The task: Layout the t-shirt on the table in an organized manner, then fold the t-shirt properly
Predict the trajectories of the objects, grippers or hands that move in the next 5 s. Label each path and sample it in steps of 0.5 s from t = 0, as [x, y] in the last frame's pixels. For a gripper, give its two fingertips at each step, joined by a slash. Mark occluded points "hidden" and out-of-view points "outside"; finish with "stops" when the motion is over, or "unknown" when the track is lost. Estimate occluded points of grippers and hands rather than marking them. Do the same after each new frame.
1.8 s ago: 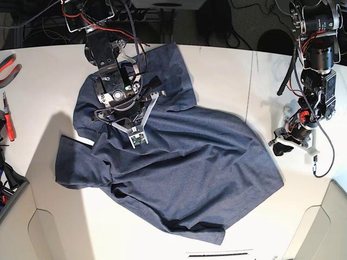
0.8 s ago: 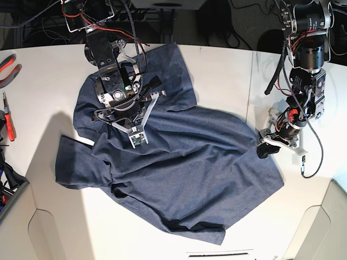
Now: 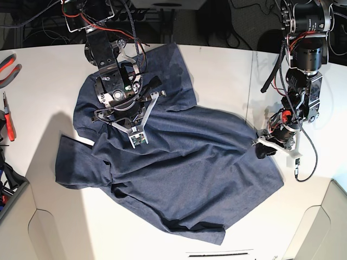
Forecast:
blue t-shirt: [165, 150] [163, 150] [151, 147] [136, 143] [122, 140] stops
robot's left gripper: [263, 149]/[254, 152] [248, 160]/[247, 160] [200, 168]/[199, 168] [146, 169]/[145, 169] [104, 170]/[103, 169] [112, 179]/[107, 170] [189, 215]/[181, 211] [208, 182]/[199, 180] [170, 183]/[162, 181] [129, 164]/[122, 159] [141, 184]/[131, 179]

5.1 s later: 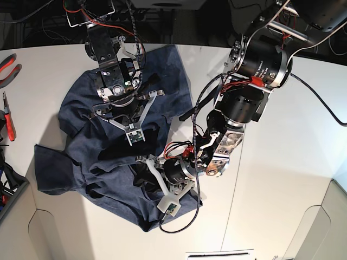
blue t-shirt: [120, 140] [120, 140] [120, 140] [120, 140] [122, 140] [131, 144] [145, 148] [157, 152] [159, 152] stops
robot's left gripper: [144, 183]/[132, 177] [147, 178]/[135, 173] [134, 170]/[122, 166] [132, 167]/[124, 163] [162, 190]/[161, 190] [231, 192]/[230, 192] [283, 187]/[282, 187] [296, 162]/[295, 161] [302, 158]/[301, 157] [299, 167]/[293, 164] [272, 171]/[266, 169]
robot's right gripper: [134, 117]/[134, 117] [134, 117]/[134, 117] [134, 117]/[134, 117] [132, 117]/[132, 117] [132, 117]/[132, 117] [132, 117]/[132, 117] [132, 118]/[132, 118] [126, 118]/[126, 118] [114, 118]/[113, 118] [114, 118]/[113, 118] [118, 112]/[118, 112]

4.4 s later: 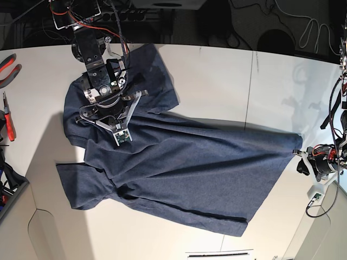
robot's left gripper: [301, 165]/[296, 162] [280, 170]/[275, 168] [253, 172]/[247, 170] [249, 159]/[244, 157] [249, 157]/[244, 155] [249, 157]/[244, 155] [249, 158]/[243, 155] [249, 158]/[244, 155] [249, 157]/[244, 155] [249, 153]/[243, 151] [249, 154]/[243, 152]
robot's right gripper: [114, 118]/[114, 118] [115, 114]/[114, 114] [124, 129]/[123, 129] [64, 184]/[49, 184] [53, 176]/[40, 169] [58, 162]/[48, 153] [71, 174]/[61, 165] [72, 179]/[71, 179] [66, 256]/[66, 256] outside/[66, 252] [87, 217]/[87, 217]

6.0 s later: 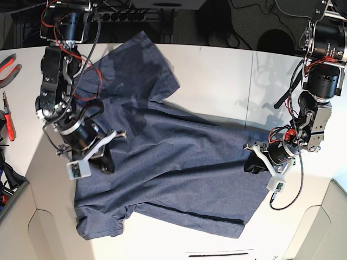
blue t-shirt: [158, 149] [158, 149] [158, 149] [159, 149] [161, 149] [166, 149] [170, 149] [172, 145] [171, 144] [169, 143] [165, 142]
robot's left gripper: [248, 166]/[242, 163] [252, 167]/[246, 165] [263, 171]/[257, 169] [265, 168]/[265, 167] [267, 161]/[266, 161] [272, 151]/[271, 151] [284, 138]/[283, 138] [283, 137]/[282, 137] [276, 136]/[275, 136] stops
robot's right gripper: [112, 170]/[112, 170] [84, 136]/[83, 136] [75, 127]/[75, 127] [85, 122]/[85, 122] [88, 120]/[88, 120] [92, 107]/[91, 107] [97, 98]/[97, 98] [89, 129]/[89, 129] [90, 138]/[89, 138] [78, 127]/[78, 127] [48, 116]/[48, 116]

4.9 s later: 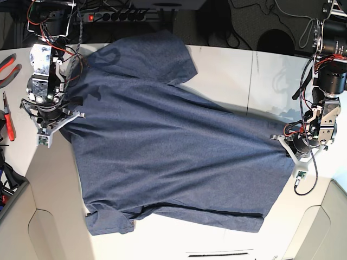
robot's left gripper: [276, 136]/[275, 136] [275, 137]/[275, 136] [272, 174]/[271, 173] [262, 182]/[255, 179] [253, 177]/[245, 174] [252, 174]/[244, 172] stops
robot's right gripper: [52, 117]/[52, 117] [50, 118]/[50, 118] [47, 126]/[47, 126] [51, 130]/[41, 126] [43, 179]/[32, 174] [75, 191]/[65, 186] [68, 178]/[64, 176] [75, 182]/[61, 175] [91, 184]/[78, 177] [87, 175]/[74, 167] [84, 176]/[84, 176]

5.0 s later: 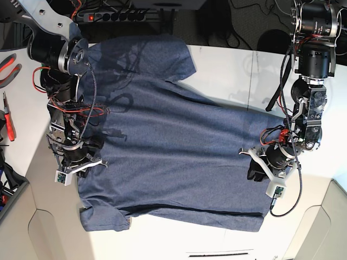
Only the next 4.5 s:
blue t-shirt: [163, 141] [166, 141] [174, 141] [179, 143] [180, 142] [178, 140] [179, 138] [180, 138] stops
robot's left gripper: [252, 174]/[244, 171] [252, 169]/[244, 167] [252, 167]/[244, 165] [252, 167]/[244, 165] [251, 167]/[244, 164] [252, 167]/[244, 164] [252, 166]/[244, 164] [251, 168]/[243, 165] [247, 168]/[239, 165] [247, 168]/[239, 165]
robot's right gripper: [84, 176]/[84, 176] [111, 177]/[110, 177] [158, 181]/[158, 181] [173, 182]/[162, 192] [161, 148]/[148, 157] [155, 152]/[141, 160] [132, 192]/[114, 188] [81, 167]/[74, 154] [97, 179]/[90, 167] [111, 182]/[111, 181]

